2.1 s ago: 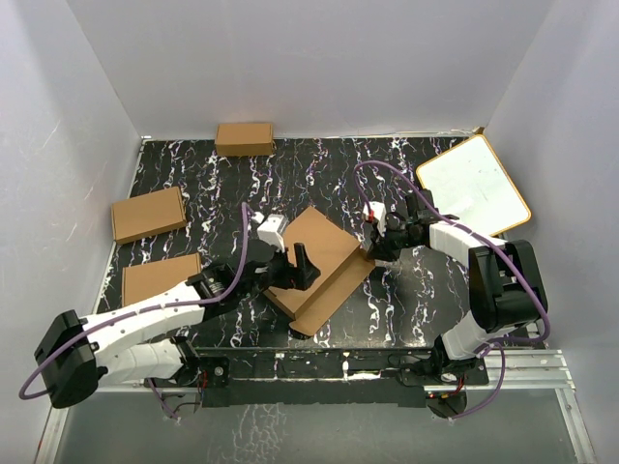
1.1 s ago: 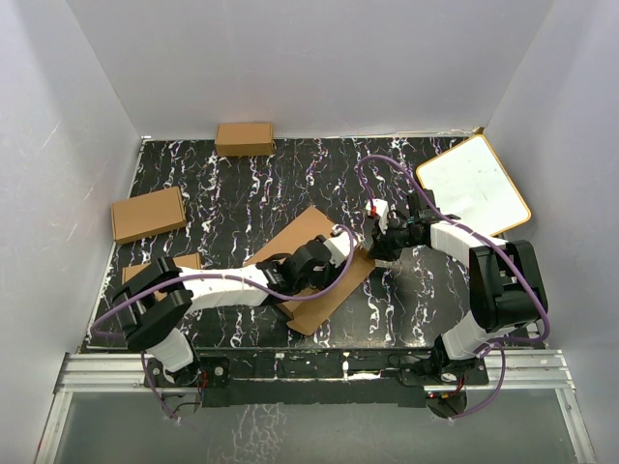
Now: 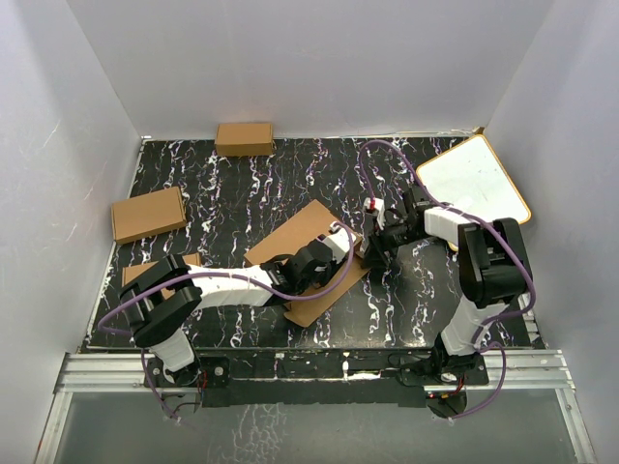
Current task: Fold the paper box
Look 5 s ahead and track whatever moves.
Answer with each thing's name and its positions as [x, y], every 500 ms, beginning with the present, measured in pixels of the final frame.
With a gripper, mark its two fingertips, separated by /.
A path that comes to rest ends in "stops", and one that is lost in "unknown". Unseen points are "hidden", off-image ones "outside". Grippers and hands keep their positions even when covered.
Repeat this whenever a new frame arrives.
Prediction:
large brown cardboard box with flap: [310, 261] [310, 261] [310, 261] [311, 261] [313, 260] [314, 259] [312, 258] [305, 253] [305, 242] stops
robot's left gripper: [325, 256]/[333, 263] [325, 256]/[334, 263] [325, 256]/[334, 263] [326, 256]/[335, 263] [323, 250]/[343, 263] [279, 264]/[307, 272] [246, 254]/[277, 254] [251, 244]/[275, 238] [257, 255]/[277, 248] [251, 242]/[272, 236] [251, 251]/[274, 243]
robot's right gripper: [360, 266]/[363, 255] [360, 261]/[362, 256] [360, 260]/[362, 257] [362, 262]/[362, 262] [376, 247]/[377, 245] [369, 271]/[370, 260] [353, 289]/[351, 277] [343, 268]/[343, 259] [337, 235]/[340, 225] [350, 290]/[348, 259] [334, 297]/[331, 275]

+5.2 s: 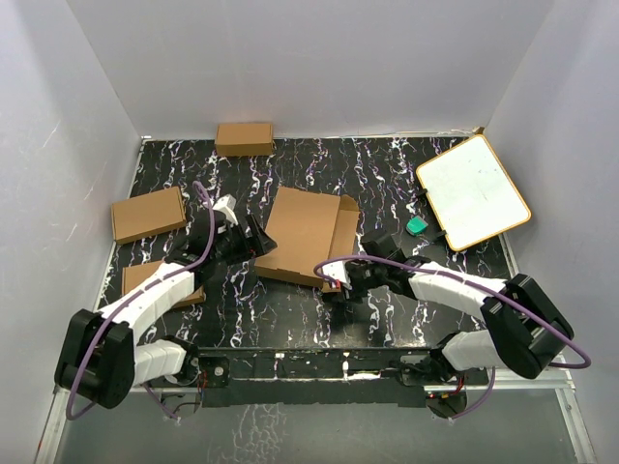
robot's left gripper: [253, 252]/[276, 244] [257, 251]/[278, 244] [256, 257]/[276, 251] [257, 259]/[277, 253] [261, 255]/[282, 251] [265, 253]/[291, 253] [265, 253]/[290, 253] [257, 255]/[285, 255] [261, 259]/[286, 259] [265, 258]/[288, 258] [267, 257]/[289, 258]
robot's right gripper: [331, 298]/[329, 284] [329, 293]/[329, 290] [336, 285]/[336, 283] stops

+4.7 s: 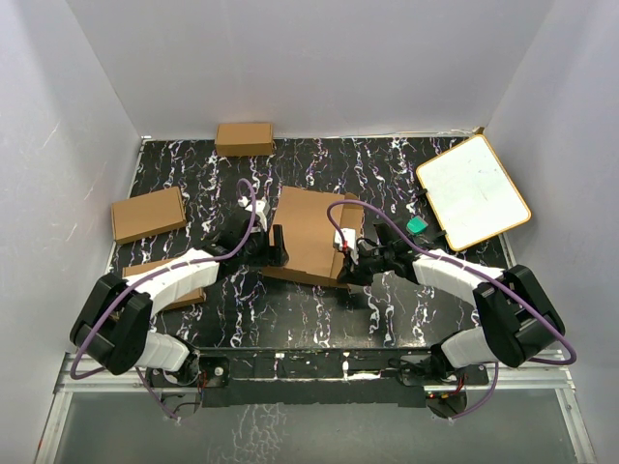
large brown cardboard box with flap: [313, 237] [315, 237] [317, 237] [317, 237] [317, 237] [317, 237] [319, 239] [322, 247] [324, 254] [326, 262] [329, 262]
robot's left gripper: [266, 257]/[288, 258] [269, 257]/[290, 258] [270, 256]/[292, 258] [261, 256]/[288, 257] [261, 261]/[282, 259] [271, 284]/[277, 282] [271, 285]/[278, 284] [265, 272]/[274, 270] [260, 256]/[273, 256] [279, 229]/[292, 230] [278, 209]/[296, 213]
robot's right gripper: [336, 280]/[336, 279] [334, 280]/[334, 279] [332, 280]/[333, 278] [340, 278]/[341, 267] [356, 247]/[360, 235] [353, 187]/[354, 185] [348, 199]/[349, 197] [357, 214]/[357, 212] [373, 260]/[374, 258] [365, 299]/[365, 296] [359, 302]/[358, 293]

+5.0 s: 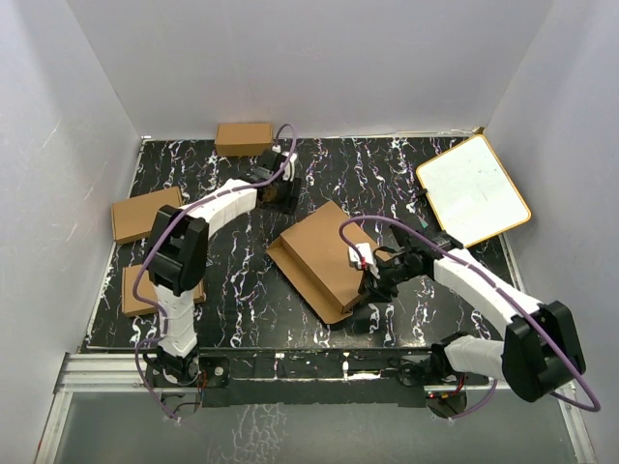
large brown cardboard box with flap: [329, 262] [332, 261] [333, 261] [333, 260] [335, 257] [338, 254] stops
robot's left gripper: [277, 208]/[294, 212] [273, 225]/[290, 234] [309, 281]/[314, 286] [310, 285]/[313, 286] [317, 274]/[321, 276] [303, 263]/[315, 272] [322, 299]/[329, 322] [327, 306]/[334, 326] [335, 303]/[340, 316] [340, 307]/[343, 313] [341, 306]/[342, 308]
robot's right gripper: [359, 302]/[357, 293] [360, 283]/[358, 270] [373, 268]/[374, 256] [398, 247]/[399, 246] [395, 257]/[396, 256] [400, 251]/[406, 244] [371, 287]/[370, 252] [372, 291]/[372, 257] [372, 287]/[372, 255] stops

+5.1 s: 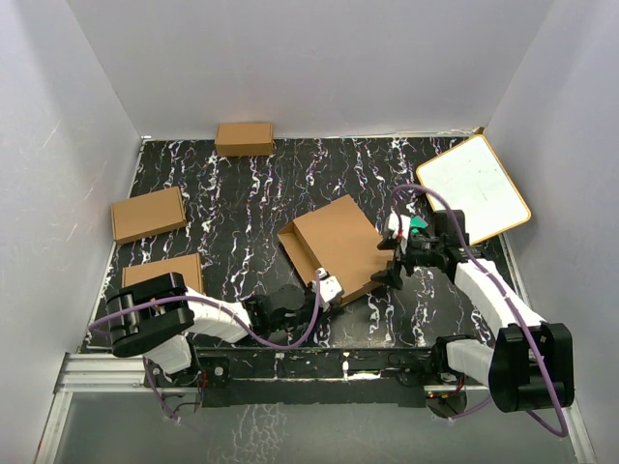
robot's right gripper: [370, 276]/[377, 247] [381, 250]/[397, 240] [385, 250]/[395, 248] stops

